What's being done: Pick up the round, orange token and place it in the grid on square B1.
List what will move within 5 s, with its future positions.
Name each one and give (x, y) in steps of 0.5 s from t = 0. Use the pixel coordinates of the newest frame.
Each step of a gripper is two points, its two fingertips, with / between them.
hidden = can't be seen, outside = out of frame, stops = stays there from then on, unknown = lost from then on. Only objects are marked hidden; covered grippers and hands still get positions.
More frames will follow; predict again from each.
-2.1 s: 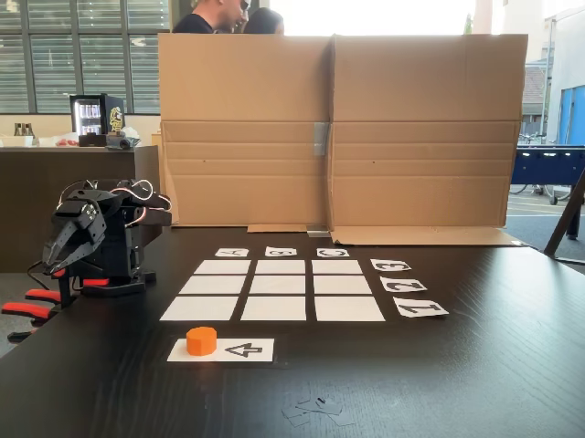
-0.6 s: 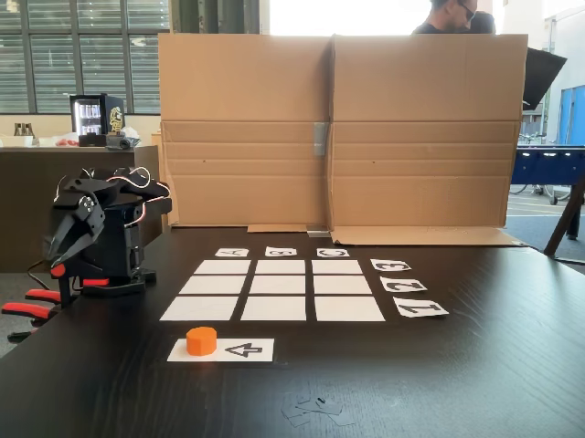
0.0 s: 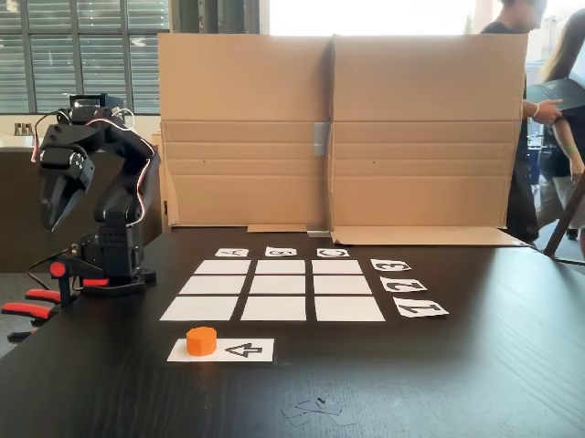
round orange token: (201, 341) (201, 341) (201, 341) (201, 341) (201, 341) (201, 341) (201, 341) (201, 341) (201, 341) (200, 341) (171, 342)
black robot gripper: (52, 232)/(48, 229) (74, 228)/(72, 224) (104, 242)/(107, 237) (120, 266)/(132, 262) (140, 279)/(167, 276) (155, 299)/(194, 303) (177, 317)/(222, 322) (187, 328)/(225, 331) (196, 330)/(231, 339) (201, 335)/(220, 348) (201, 340)/(211, 346)

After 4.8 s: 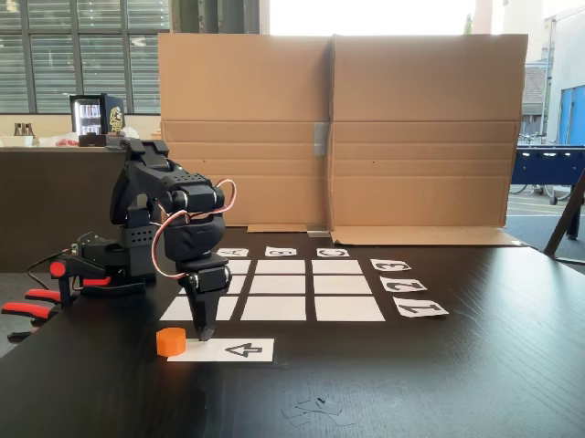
round orange token: (171, 342) (171, 342) (171, 342) (171, 342) (171, 342) (171, 342) (171, 341) (173, 340) (177, 340) (179, 336) (180, 329)
black robot gripper: (202, 339)/(206, 341) (198, 340)/(219, 354) (184, 328)/(211, 330) (167, 327)/(190, 328) (163, 331)/(176, 339) (161, 335)/(167, 348) (162, 340)/(166, 353) (163, 343)/(168, 356) (172, 337)/(188, 349) (177, 328)/(198, 339) (177, 320)/(192, 332)

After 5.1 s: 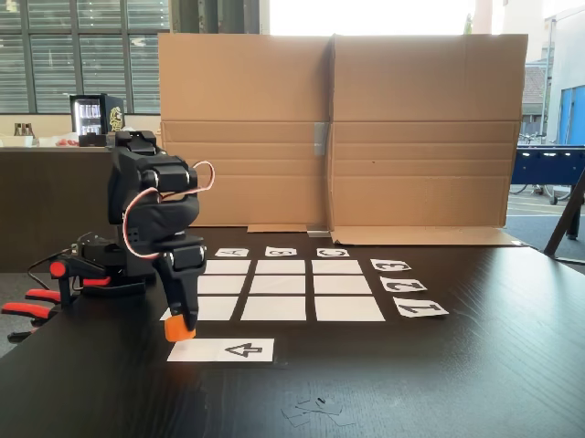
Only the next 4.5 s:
round orange token: (180, 328) (218, 300) (257, 273) (265, 289) (266, 302) stops
black robot gripper: (177, 318)/(191, 330) (212, 294)/(231, 300) (246, 270)/(270, 271) (254, 286)/(279, 287) (254, 294)/(293, 281) (195, 263)/(231, 239) (97, 233)/(94, 230) (67, 261)/(63, 258) (49, 277)/(44, 275) (49, 277)/(44, 275)

